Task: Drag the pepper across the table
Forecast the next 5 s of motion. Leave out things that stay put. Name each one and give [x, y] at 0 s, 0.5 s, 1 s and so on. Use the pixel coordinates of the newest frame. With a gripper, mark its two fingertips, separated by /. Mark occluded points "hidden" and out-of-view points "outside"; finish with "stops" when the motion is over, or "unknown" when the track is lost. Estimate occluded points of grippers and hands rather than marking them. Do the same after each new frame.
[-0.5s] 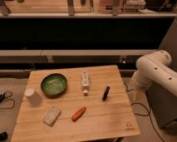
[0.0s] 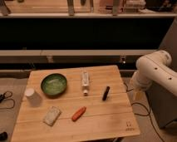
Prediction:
robot's right gripper: [136, 100]/[132, 84] [136, 100]/[132, 84] [136, 100]/[132, 84] [136, 100]/[132, 84] [136, 100]/[132, 84] [134, 103]/[129, 83] [125, 107]/[119, 87] [116, 110]/[109, 91] [111, 114]/[102, 96] [106, 118]/[96, 100] [105, 119]/[94, 102]

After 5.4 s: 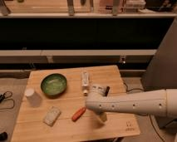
robot's right gripper: [104, 120]/[93, 103] [99, 121]/[89, 105] [98, 120]/[87, 105] [97, 119]/[87, 104] [97, 119]/[87, 104] [97, 119]/[87, 104] [97, 119]/[86, 104] [96, 119]/[86, 104] stops

